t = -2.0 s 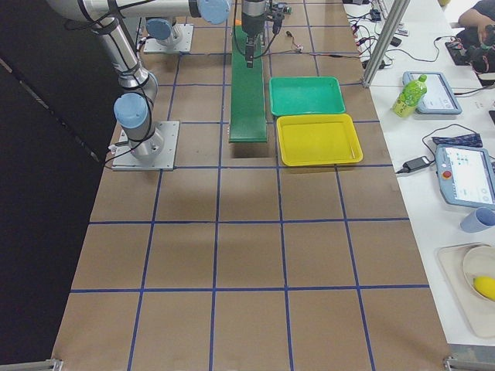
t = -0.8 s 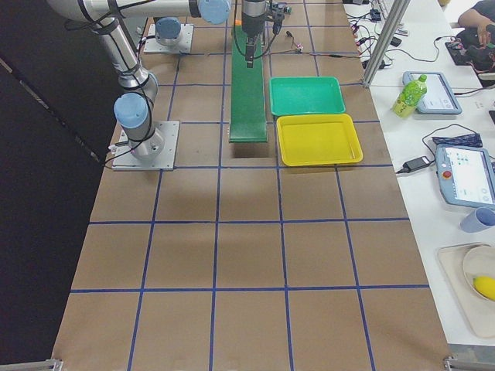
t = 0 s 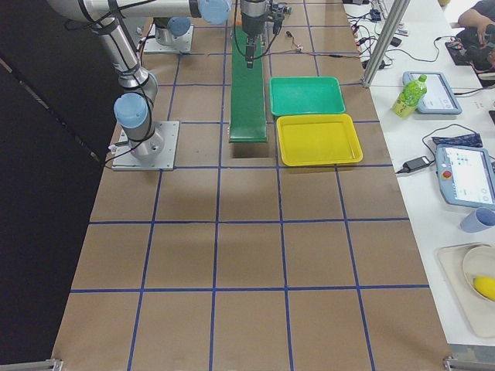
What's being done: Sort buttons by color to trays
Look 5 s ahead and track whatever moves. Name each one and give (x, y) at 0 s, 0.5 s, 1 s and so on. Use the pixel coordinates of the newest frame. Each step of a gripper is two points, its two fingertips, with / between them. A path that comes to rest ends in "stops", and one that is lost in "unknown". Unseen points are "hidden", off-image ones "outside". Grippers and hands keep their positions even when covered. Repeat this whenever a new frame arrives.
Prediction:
robot's left gripper: (243, 11)/(241, 18) (242, 19)/(238, 25) (242, 23)/(237, 28) (243, 20)/(239, 23) (245, 8)/(241, 11) (250, 20)/(242, 21) (250, 29)/(241, 29) (255, 20)/(240, 21) (262, 7)/(250, 9) (259, 15)/(252, 19) (256, 21)/(251, 25)

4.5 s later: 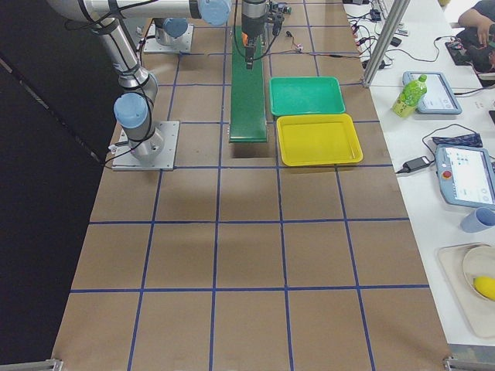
plain orange cylinder: (247, 38) (247, 40) (247, 42) (247, 44) (247, 46) (247, 48) (247, 50) (247, 53) (247, 55) (247, 58) (247, 60)
robot's left gripper: (259, 15)/(252, 20) (256, 21)/(251, 25) (260, 12)/(256, 15) (256, 10)/(249, 11) (250, 28)/(242, 28) (253, 25)/(239, 27) (260, 4)/(247, 8) outside (286, 0)/(277, 6) (285, 8)/(278, 13) (284, 7)/(280, 9)

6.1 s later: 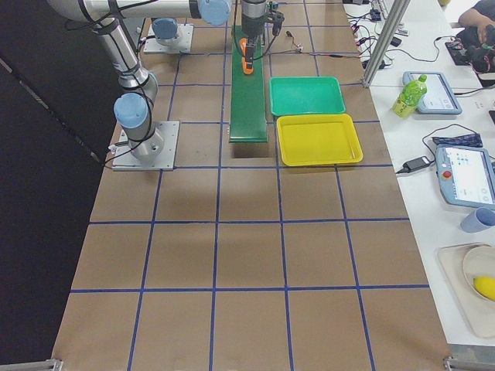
plain orange cylinder: (247, 66) (247, 68) (247, 69) (247, 72) (247, 74) (247, 76) (247, 78) (247, 80) (247, 82) (247, 84) (247, 86)
orange cylinder with white print: (246, 46) (246, 48) (246, 50) (246, 52) (246, 54) (246, 57) (246, 59) (246, 61) (246, 63) (246, 65) (246, 67)
robot's left gripper: (255, 22)/(248, 22) (256, 27)/(242, 28) (266, 5)/(252, 8) outside outside/(269, 2) (277, 2)/(269, 7) stops

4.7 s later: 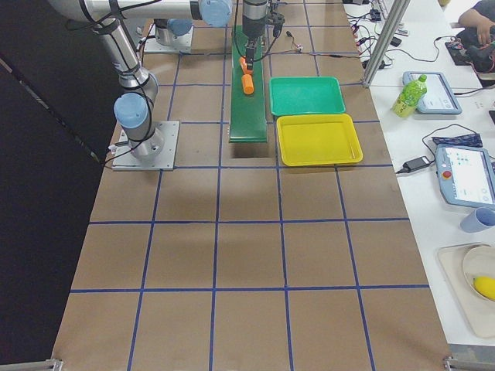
plain orange cylinder: (247, 84) (247, 87) (247, 90) (247, 92) (247, 94) (247, 97) (247, 99) (247, 102) (247, 104) (247, 107) (248, 110)
orange cylinder with white print: (246, 66) (246, 68) (246, 70) (246, 73) (246, 75) (246, 77) (246, 79) (246, 81) (246, 83) (246, 86) (246, 89)
robot's left gripper: (278, 3)/(270, 7) (278, 2)/(271, 7) (277, 4)/(270, 8) (277, 5)/(269, 9) (276, 8)/(269, 11) (271, 2)/(266, 5) (255, 7)/(255, 12) (249, 24)/(249, 31) (248, 31)/(248, 39) (254, 22)/(256, 30) (262, 1)/(261, 8)
robot's right gripper: (253, 54)/(250, 69) (253, 55)/(249, 70) (253, 55)/(249, 70) (253, 55)/(249, 70) (252, 55)/(249, 70) (253, 55)/(249, 70) (253, 55)/(249, 70) (254, 55)/(247, 69) (257, 53)/(242, 65) (256, 53)/(236, 61) (254, 58)/(234, 64)

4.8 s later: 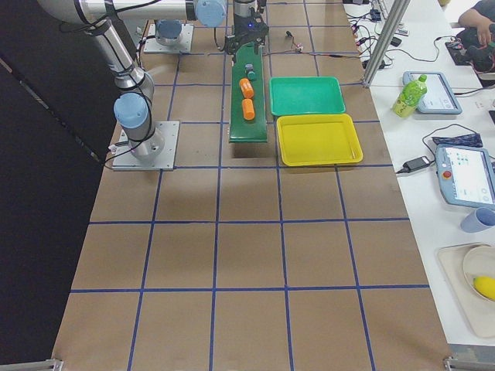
plain orange cylinder: (248, 109) (248, 112) (248, 114) (248, 117) (248, 120) (248, 122) (248, 125) (248, 127) (248, 131) (248, 135) (252, 148)
orange cylinder with white print: (246, 88) (246, 91) (247, 93) (247, 96) (247, 98) (247, 100) (247, 103) (247, 105) (247, 108) (247, 110) (247, 113)
green push button: (250, 72) (250, 74) (250, 76) (251, 79) (251, 81) (251, 83) (251, 85) (251, 87) (260, 83) (270, 79) (281, 83)
robot's left gripper: (261, 8)/(261, 15) outside outside outside/(258, 1) outside/(258, 2) outside/(258, 3) outside/(258, 1) outside (268, 1)/(267, 3) (257, 19)/(256, 22) (252, 31)/(252, 35)
robot's right gripper: (255, 54)/(235, 61) (255, 60)/(235, 67) (253, 64)/(234, 70) (259, 63)/(241, 69) (267, 69)/(249, 74) (264, 77)/(246, 81) (259, 83)/(241, 86) (257, 85)/(240, 88) (252, 87)/(244, 89) (266, 79)/(258, 81) (290, 80)/(283, 83)

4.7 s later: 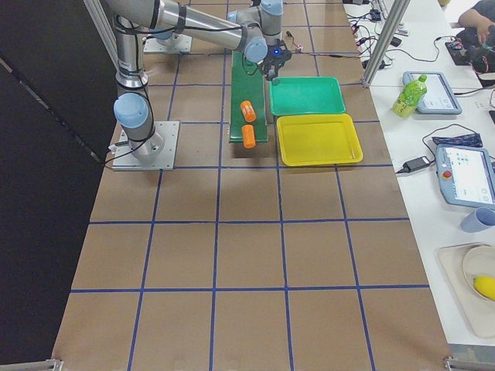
plain orange cylinder: (248, 136) (253, 153) (258, 169) (258, 169) (258, 169) (258, 169) (259, 170) (259, 171) stops
orange cylinder with white print: (247, 111) (247, 114) (248, 117) (248, 120) (248, 122) (248, 125) (249, 131) (249, 140) (250, 149) stops
green push button: (273, 77) (285, 86) (296, 94) (296, 97) stops
green push button: hidden hidden (249, 63) (249, 66) (249, 68) (249, 70) (249, 73) (249, 76) (250, 78) (250, 81) (250, 83)
robot's left gripper: (253, 25)/(253, 28) (253, 30)/(252, 36) (261, 10)/(261, 19) outside/(266, 4) outside/(259, 4) (258, 5)/(254, 11) (256, 7)/(254, 9) (258, 2)/(256, 5) (255, 16)/(254, 20) (249, 34)/(249, 38) (253, 25)/(252, 33)
robot's right gripper: (274, 77)/(266, 80) (294, 84)/(287, 87) (298, 94)/(290, 97) (300, 83)/(283, 90) (277, 69)/(260, 75) (259, 70)/(241, 75) (258, 72)/(240, 77) (264, 71)/(246, 77) (266, 70)/(249, 77) (261, 75)/(243, 81) (261, 78)/(243, 82)

